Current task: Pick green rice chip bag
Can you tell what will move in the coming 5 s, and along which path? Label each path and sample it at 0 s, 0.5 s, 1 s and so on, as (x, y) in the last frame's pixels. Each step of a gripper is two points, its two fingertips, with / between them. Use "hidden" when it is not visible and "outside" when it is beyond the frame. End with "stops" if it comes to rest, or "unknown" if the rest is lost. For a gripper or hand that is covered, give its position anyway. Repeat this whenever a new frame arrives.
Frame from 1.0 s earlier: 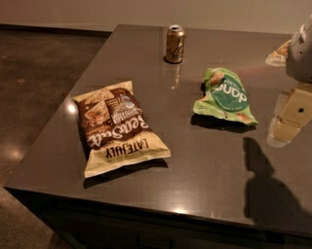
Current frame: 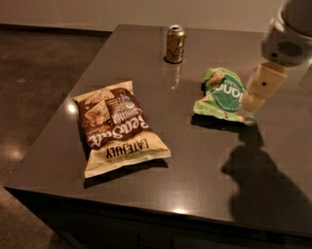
green rice chip bag: (225, 97) (225, 97) (225, 97) (225, 97) (225, 97) (225, 97) (227, 97) (226, 95) (223, 91) (209, 75) (196, 58)
robot gripper: (245, 113)/(266, 56) (231, 99)/(275, 56) (224, 89)/(288, 60) (215, 92)/(278, 69) (206, 94)/(268, 79) (201, 96)/(258, 86) (204, 96)/(248, 88) (208, 95)/(240, 89) (213, 89)/(233, 84) (200, 74)/(219, 68) (189, 58)/(206, 53)

